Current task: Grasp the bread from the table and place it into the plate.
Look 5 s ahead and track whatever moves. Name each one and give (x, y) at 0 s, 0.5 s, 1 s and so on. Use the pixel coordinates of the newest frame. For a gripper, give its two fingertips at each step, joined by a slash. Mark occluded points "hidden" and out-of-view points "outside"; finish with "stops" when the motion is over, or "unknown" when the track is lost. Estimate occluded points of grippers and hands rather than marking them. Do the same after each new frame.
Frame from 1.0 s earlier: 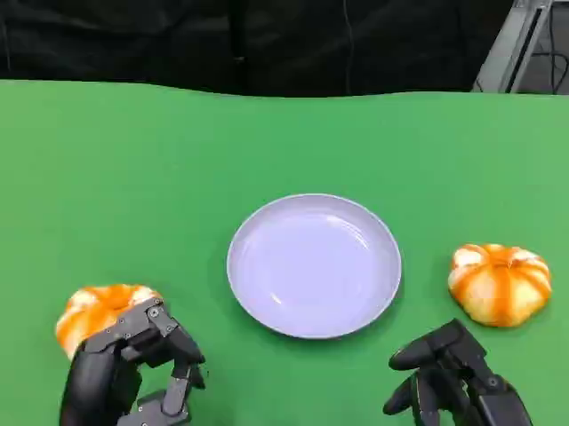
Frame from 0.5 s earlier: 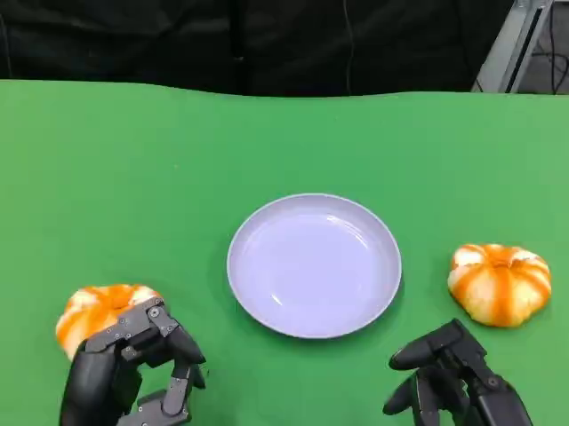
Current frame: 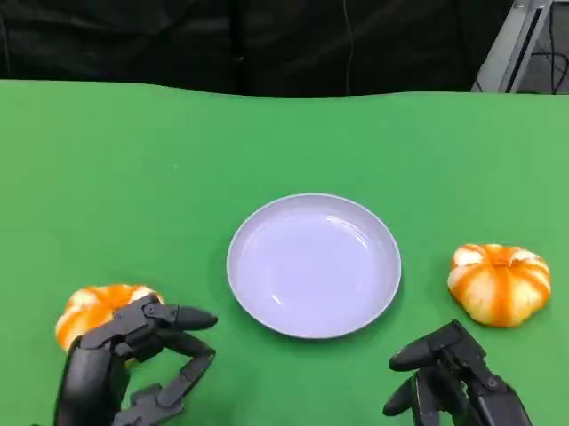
orange-striped bread bun: (110, 327) (110, 327) (111, 325) (113, 318) (120, 319) (180, 283) (214, 281) (249, 279) (276, 277) stops
left gripper: (213, 352)/(217, 319) (177, 362)/(175, 273) (137, 377)/(142, 281) (137, 357)/(140, 282) (147, 343)/(149, 308) (197, 324)/(204, 288) (217, 320)/(242, 265) (237, 317)/(280, 243) (252, 314)/(308, 224) (250, 316)/(288, 215) (233, 313)/(238, 236)

